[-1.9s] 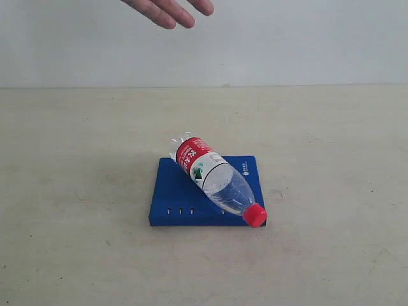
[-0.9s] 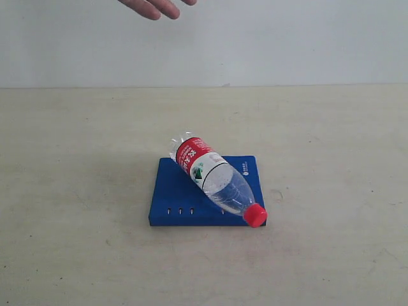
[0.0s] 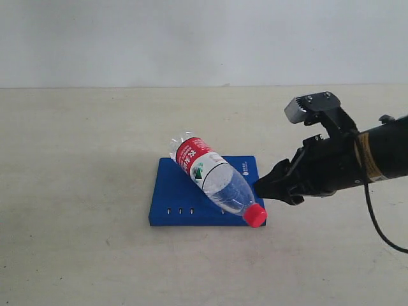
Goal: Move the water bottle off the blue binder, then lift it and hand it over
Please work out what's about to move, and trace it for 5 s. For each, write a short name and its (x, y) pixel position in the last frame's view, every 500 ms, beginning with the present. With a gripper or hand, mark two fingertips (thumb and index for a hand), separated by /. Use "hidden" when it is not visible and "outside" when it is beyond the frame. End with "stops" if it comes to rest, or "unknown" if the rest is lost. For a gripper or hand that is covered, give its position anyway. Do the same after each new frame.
clear water bottle with red label and cap: (214, 177) (208, 180) (209, 177) (218, 163) (291, 136) (386, 187) (405, 226) (406, 232) stops
human hand: outside (167, 0)/(201, 0) (164, 0)/(197, 0) (162, 0)/(195, 0) (165, 0)/(198, 0) (169, 0)/(204, 0) (163, 0)/(199, 6) (158, 0)/(193, 10) stops
robot's right gripper: (253, 189)/(275, 179) (244, 210)/(264, 199) (234, 231)/(254, 218) (241, 224)/(254, 216) (304, 112)/(323, 104) (396, 99)/(396, 99) outside outside outside outside outside

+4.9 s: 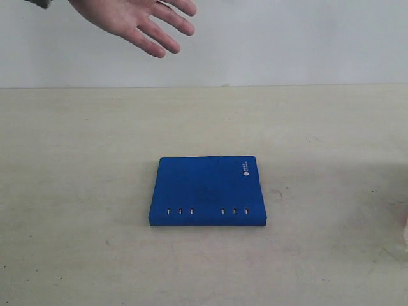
clear water bottle with red label and cap: (406, 232) (407, 231) hidden (403, 128) (401, 122) (400, 119) (400, 124) hidden hidden hidden (400, 124)
human hand: (159, 0)/(194, 12) (157, 0)/(192, 9) (161, 0)/(197, 8) (165, 0)/(200, 5) (169, 0)/(205, 5) (172, 0)/(208, 4) (166, 0)/(201, 0) (157, 0)/(192, 2) (151, 0)/(187, 3) stops
robot's right gripper: outside outside outside outside (393, 52)/outside (393, 45)/outside outside (285, 176)/(303, 170) (269, 179)/(287, 165) (253, 175)/(272, 167) (230, 119)/(248, 112)

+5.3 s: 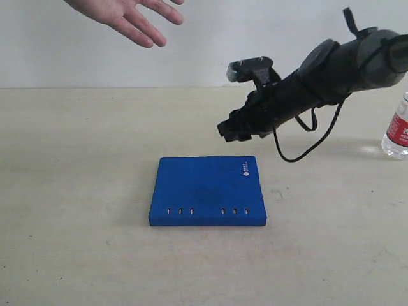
blue ring binder: (208, 191) (208, 191) (173, 243) (161, 261) (160, 265) (160, 265) (159, 264) (156, 262) stops
human hand: (147, 0)/(182, 1) (145, 0)/(180, 3) (146, 0)/(181, 0) (139, 0)/(174, 0) (138, 0)/(173, 0) (130, 0)/(165, 0) (125, 0)/(160, 2) (121, 0)/(156, 1) (118, 0)/(153, 0) (113, 0)/(147, 1) (107, 0)/(142, 4)
robot's left gripper: outside (38, 258)/(43, 257) (83, 240)/(87, 239) (90, 250)/(94, 249) (92, 256)/(97, 254) (76, 279)/(80, 277) (92, 299)/(96, 295) (124, 274)/(128, 272) (117, 260)/(121, 258) (57, 272)/(61, 269) (65, 297)/(69, 293)
robot's right gripper: (225, 137)/(241, 132) (232, 138)/(249, 133) (210, 209)/(224, 207) (217, 212)/(230, 210) (206, 216)/(219, 212) (188, 231)/(203, 223) (196, 231)/(209, 221) (184, 235)/(193, 233) (175, 218)/(183, 217) (169, 210)/(171, 209) (205, 210)/(208, 208)

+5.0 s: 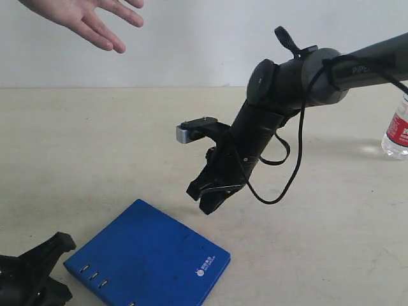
blue ring binder: (151, 263) (177, 248) (185, 244) (222, 236) (235, 230) (235, 229) (228, 231) (230, 226) (248, 206) (258, 182) (255, 157)
human hand: (107, 0)/(142, 4) (103, 0)/(138, 0) (100, 0)/(135, 0) (103, 0)/(138, 0) (101, 0)/(136, 0) (115, 0)/(150, 1) (113, 0)/(147, 0) (111, 0)/(145, 1) (109, 0)/(144, 1) (107, 0)/(142, 0) (105, 0)/(140, 0)
robot's left gripper: (62, 295)/(66, 292) (145, 230)/(149, 227) (117, 189)/(121, 186) (157, 245)/(160, 243) (176, 211)/(185, 205) (171, 232)/(199, 212) (174, 232)/(202, 211) (178, 231)/(205, 212) (192, 228)/(217, 215) (174, 213)/(201, 202) (217, 169)/(239, 159)
robot's right gripper: (202, 212)/(205, 210) (226, 206)/(228, 203) (236, 164)/(236, 164) (248, 158)/(248, 158) (275, 172)/(275, 172) (265, 196)/(285, 198) (253, 204)/(271, 210) (244, 190)/(250, 194) (215, 208)/(216, 209) (262, 157)/(262, 157) (248, 152)/(248, 152)

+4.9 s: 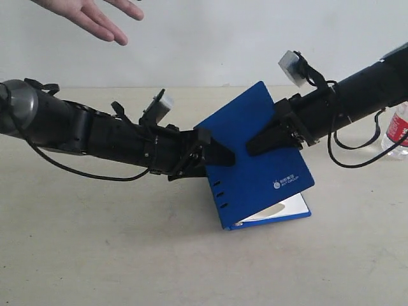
blue ring binder: (253, 158) (270, 152) (272, 157) (271, 158) (259, 150) (261, 138) (249, 138) (246, 140) (243, 144) (240, 157) (241, 157)
human hand: (106, 0)/(141, 0) (102, 0)/(137, 0) (99, 0)/(134, 0) (100, 0)/(135, 0) (96, 0)/(131, 0) (92, 0)/(127, 0) (90, 0)/(125, 0) (87, 0)/(121, 0) (86, 0)/(120, 0) (85, 0)/(120, 0) (83, 0)/(117, 0)
robot's left gripper: (213, 170)/(235, 160) (236, 153)/(242, 151) (242, 158)/(265, 156) (241, 156)/(265, 159) (225, 164)/(228, 163) (235, 150)/(237, 149) (231, 156)/(232, 156) (231, 160)/(232, 160) (224, 151)/(238, 151) (197, 153)/(215, 149) (203, 164)/(223, 151)
robot's right gripper: (247, 151)/(247, 151) (277, 172)/(277, 172) (275, 181)/(275, 181) (272, 182)/(273, 182) (273, 182)/(299, 175) (310, 162)/(339, 151) (263, 133)/(281, 128) (271, 124)/(271, 124) (240, 142)/(240, 142) (247, 132)/(250, 132) (255, 118)/(269, 119)

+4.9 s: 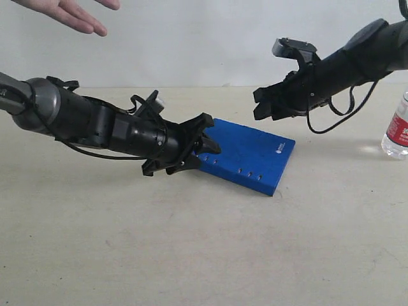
blue ring binder: (241, 157) (239, 156) (228, 149) (219, 143) (246, 126) (252, 139) (251, 160) (252, 162) (253, 163) (244, 163) (236, 163)
human hand: (83, 0)/(117, 0) (81, 0)/(116, 0) (82, 0)/(116, 0) (82, 0)/(116, 0) (78, 0)/(112, 0) (75, 0)/(109, 0) (73, 0)/(107, 0) (73, 0)/(107, 0) (73, 0)/(107, 0) (69, 0)/(103, 0) (67, 0)/(102, 0)
robot's left gripper: (202, 163)/(221, 149) (201, 167)/(220, 154) (192, 166)/(212, 154) (180, 164)/(200, 153) (177, 155)/(196, 144) (196, 144)/(213, 134) (200, 146)/(216, 135) (190, 150)/(202, 136) (204, 167)/(217, 153) (204, 155)/(218, 142) (197, 154)/(211, 141)
robot's right gripper: (255, 115)/(271, 116) (260, 131)/(277, 134) (240, 137)/(254, 145) (222, 150)/(224, 151) (252, 129)/(252, 129) (257, 134)/(257, 134) (256, 165)/(256, 165) (263, 152)/(277, 155) (279, 152)/(296, 162) (260, 148)/(275, 161) (265, 164)/(266, 164)

